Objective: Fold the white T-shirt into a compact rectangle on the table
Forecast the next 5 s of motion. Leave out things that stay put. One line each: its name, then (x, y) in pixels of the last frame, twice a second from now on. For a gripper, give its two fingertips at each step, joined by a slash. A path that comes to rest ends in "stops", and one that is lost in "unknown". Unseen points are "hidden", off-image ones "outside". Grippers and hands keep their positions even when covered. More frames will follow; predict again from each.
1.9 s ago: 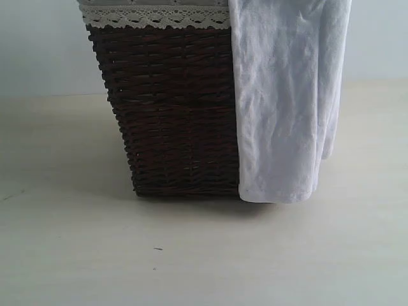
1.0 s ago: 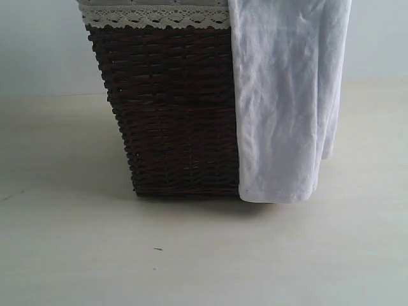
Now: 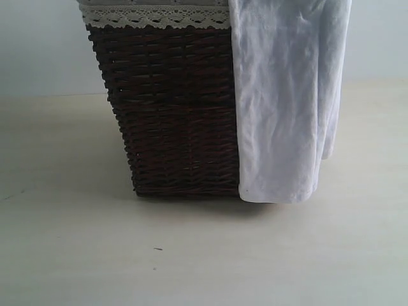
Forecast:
white T-shirt: (287, 92) (286, 91) (294, 67) (304, 45) (328, 29) (352, 13) (300, 128) (284, 137) (312, 169) (310, 201) (310, 237)
dark wicker basket: (209, 94) (209, 94) (203, 95) (198, 96) (196, 97) (195, 97) (194, 98) (194, 98) (194, 98) (199, 95) (200, 95)
robot's right gripper: outside (317, 47)/(347, 43) (308, 61)/(314, 58) outside outside outside outside outside outside outside (215, 261)/(222, 245)

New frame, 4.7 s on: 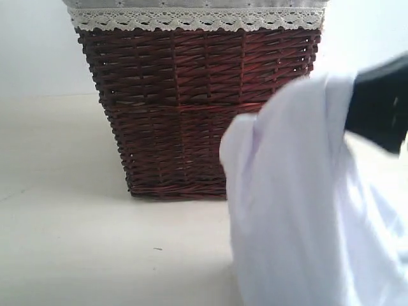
white T-shirt: (309, 214) (311, 253) (312, 292) (312, 292) (312, 292) (312, 292) (312, 292) (312, 292) (312, 292) (323, 262) (341, 210)
dark wicker basket: (201, 94) (200, 95) (199, 96) (198, 93) (197, 80) (212, 66) stops
robot's right gripper: (291, 98)/(292, 97) outside (190, 246)/(221, 211) (220, 160)/(231, 155) (206, 80)/(206, 80) (215, 58)/(215, 58) outside (353, 182)/(369, 178) (321, 263)/(344, 249) (339, 253)/(341, 252) (405, 21)/(407, 20)

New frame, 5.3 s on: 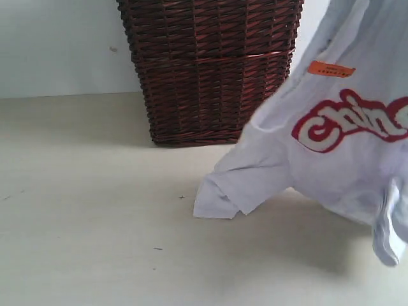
white T-shirt: (341, 140) (341, 164) (341, 192) (339, 204) (338, 207) stops
robot's left gripper: outside (2, 152)/(3, 154) (78, 184)/(80, 213) (95, 198)/(96, 229) (94, 193)/(96, 225) (95, 197)/(97, 230) (96, 200)/(97, 233) stops
robot's right gripper: outside outside outside outside outside (348, 198)/(362, 181) (362, 232)/(369, 202) (360, 212)/(363, 201) (368, 164)/(369, 162) (373, 213)/(377, 187) (364, 192)/(364, 190)

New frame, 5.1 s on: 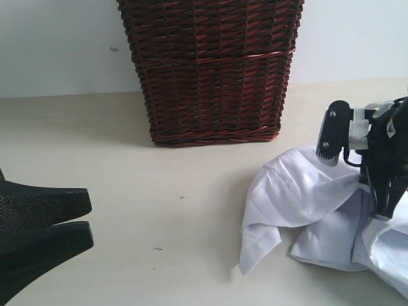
white T-shirt: (338, 209) (339, 209) (352, 201) (346, 207) (348, 204) (350, 202) (352, 199) (360, 188) stops
robot's left gripper: (96, 202)/(98, 236) (96, 203)/(98, 238) (96, 204)/(98, 238) (97, 205)/(98, 240) (97, 207)/(99, 242) (97, 207)/(99, 242) (99, 208)/(100, 242) (99, 208)/(100, 242) (100, 214)/(101, 249) (141, 267)/(145, 301) (142, 269)/(147, 305)
robot's right gripper: (365, 185)/(366, 182) (370, 177)/(371, 172) (401, 148)/outside (357, 174)/(361, 145) (366, 200)/(360, 171) (358, 182)/(357, 179) (384, 127)/(384, 126) outside (400, 111)/outside (400, 167)/outside (332, 182)/(346, 172)

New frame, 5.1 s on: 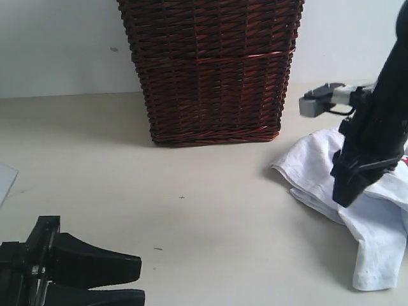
white T-shirt: (358, 189) (358, 190) (337, 201) (301, 218) (265, 235) (265, 235) (288, 213) (301, 174) (310, 153) (313, 148) (314, 148)
robot's left gripper: (142, 270)/(146, 305) (142, 274)/outside (142, 275)/outside (123, 242)/(133, 271) (105, 220)/(117, 246) (105, 222)/(117, 249) (113, 233)/(123, 262) (119, 240)/(128, 270) (188, 282)/outside (232, 302)/outside (212, 273)/(213, 274)
robot's right gripper: (335, 201)/(349, 190) (335, 264)/(365, 256) (317, 268)/(318, 267) (190, 193)/(192, 193) (298, 210)/(327, 197) (326, 249)/(349, 240) (341, 148)/(342, 147) outside outside outside outside

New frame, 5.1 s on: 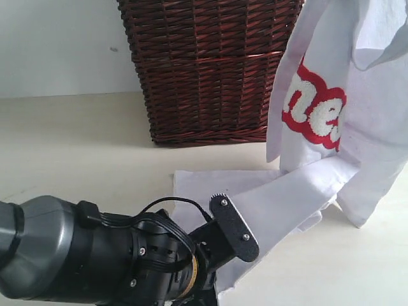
white T-shirt: (314, 148) (314, 147) (315, 146) (306, 146) (252, 132) (207, 91) (200, 105) (207, 191) (194, 212) (198, 213) (201, 214)
robot's left gripper: (200, 274)/(201, 274) (235, 269)/(254, 303) (209, 276)/(210, 278) (155, 254)/(156, 256) outside outside outside outside outside outside outside
robot's right gripper: outside outside outside outside outside outside outside (391, 92)/(395, 91) (331, 137)/(357, 139) (372, 195)/(406, 197) (338, 254)/(369, 261)

